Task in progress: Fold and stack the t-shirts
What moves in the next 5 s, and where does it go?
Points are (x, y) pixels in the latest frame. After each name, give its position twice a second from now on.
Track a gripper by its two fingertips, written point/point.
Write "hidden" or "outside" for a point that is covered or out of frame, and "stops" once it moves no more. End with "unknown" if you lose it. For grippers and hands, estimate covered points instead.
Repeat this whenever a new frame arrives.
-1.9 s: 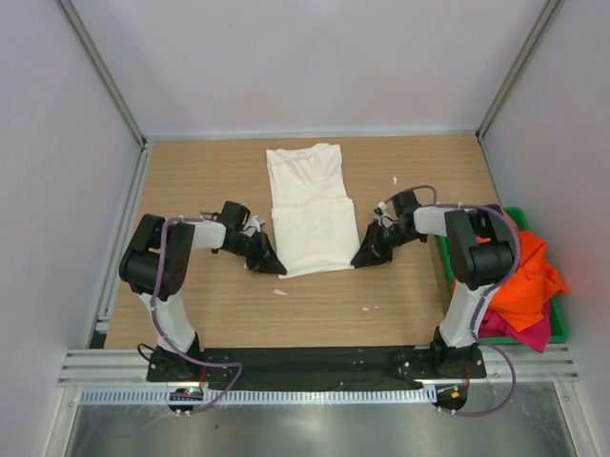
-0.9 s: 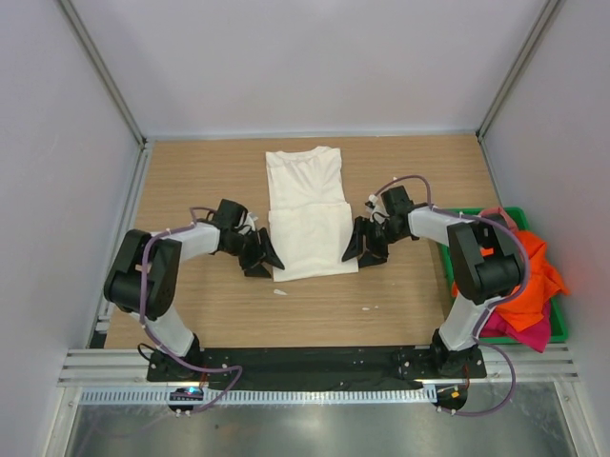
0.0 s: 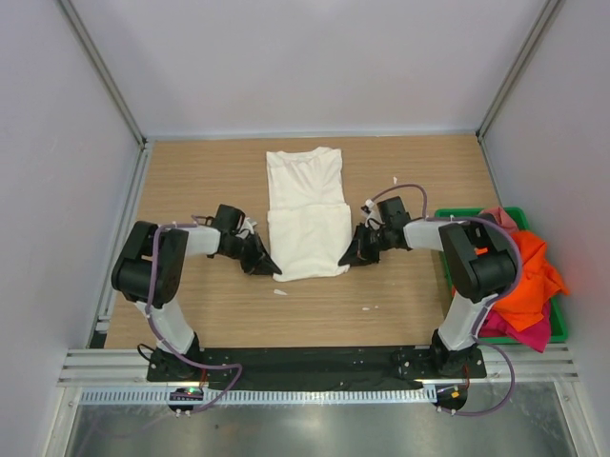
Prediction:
white t-shirt: (308, 214) (319, 240) (314, 260) (314, 230) (311, 217) (311, 217) (311, 217) (311, 217) (311, 215) (315, 210) (316, 208)
robot's left gripper: (280, 273)/(280, 273) (277, 295)/(277, 295) (270, 308)/(270, 308) (284, 203)/(284, 203) (266, 178)/(275, 166) (272, 181)/(283, 172) (273, 179)/(282, 175) (279, 179)/(283, 178) (275, 179)/(275, 179) (263, 174)/(270, 172) (273, 178)/(286, 172)
robot's right gripper: (341, 265)/(342, 265) (351, 299)/(352, 299) (354, 314)/(354, 314) (346, 221)/(346, 222) (338, 172)/(348, 188) (348, 176)/(362, 185) (346, 187)/(356, 191) (344, 184)/(350, 187) (347, 179)/(347, 179) (343, 173)/(346, 176) (344, 169)/(357, 178)

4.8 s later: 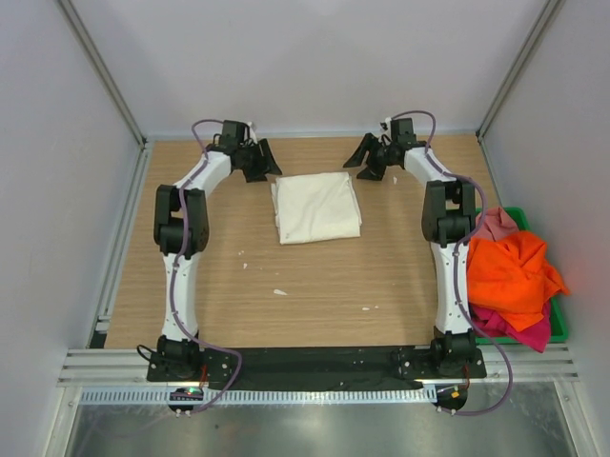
robot's left gripper: (269, 179)/(282, 173) (282, 178)/(285, 177) (280, 179)/(287, 176) (282, 181)/(286, 179) (281, 182)/(281, 182) (261, 189)/(273, 183) (262, 191)/(267, 188) (285, 190)/(286, 189) (278, 188)/(284, 183) (301, 230)/(303, 227) (288, 230)/(293, 225)
robot's right gripper: (344, 167)/(356, 177) (344, 169)/(351, 175) (340, 171)/(348, 176) (341, 176)/(347, 180) (342, 175)/(342, 175) (336, 173)/(345, 179) (348, 180)/(362, 187) (332, 200)/(332, 200) (341, 216)/(342, 218) (320, 186)/(322, 189) (330, 178)/(332, 183)

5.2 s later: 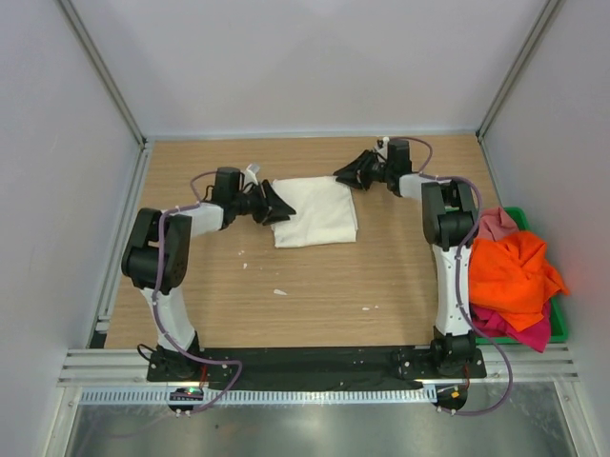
white t-shirt: (314, 212) (312, 212) (311, 212) (310, 212) (310, 210) (310, 210) (310, 210) (308, 209) (277, 193) (230, 182) (189, 172)
robot's left gripper: (290, 216)/(294, 211) (289, 218)/(291, 215) (282, 207)/(287, 200) (289, 193)/(291, 188) (279, 182)/(283, 173) (260, 182)/(277, 174) (270, 194)/(283, 190) (276, 192)/(276, 192) (242, 173)/(242, 173) (187, 172)/(187, 172) (152, 158)/(152, 158)
robot's right gripper: (333, 175)/(335, 180) (319, 223)/(319, 223) (335, 214)/(335, 214) (323, 187)/(323, 187) (337, 168)/(339, 173) (345, 182)/(355, 193) (352, 237)/(362, 247) (353, 243)/(365, 252) (356, 254)/(367, 263) (356, 260)/(368, 270) (355, 268)/(367, 278)

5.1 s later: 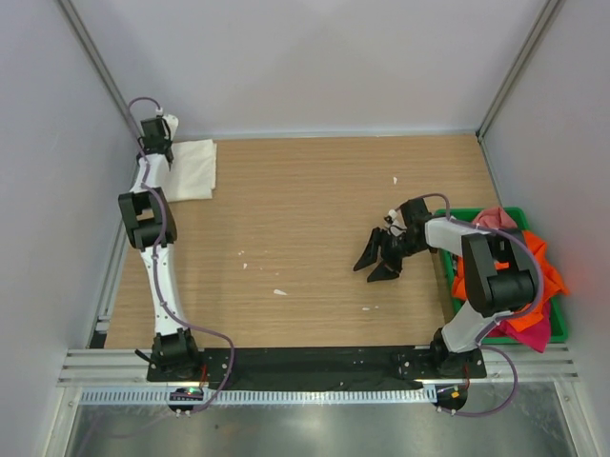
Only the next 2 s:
robot's left gripper: (152, 156)/(152, 156) (155, 149)/(156, 150) (123, 153)/(151, 153) (232, 195)/(260, 190) (245, 252)/(244, 255)
robot's right gripper: (355, 269)/(367, 279) (349, 270)/(361, 280) (349, 261)/(362, 271) (355, 252)/(377, 267) (359, 279)/(372, 298)

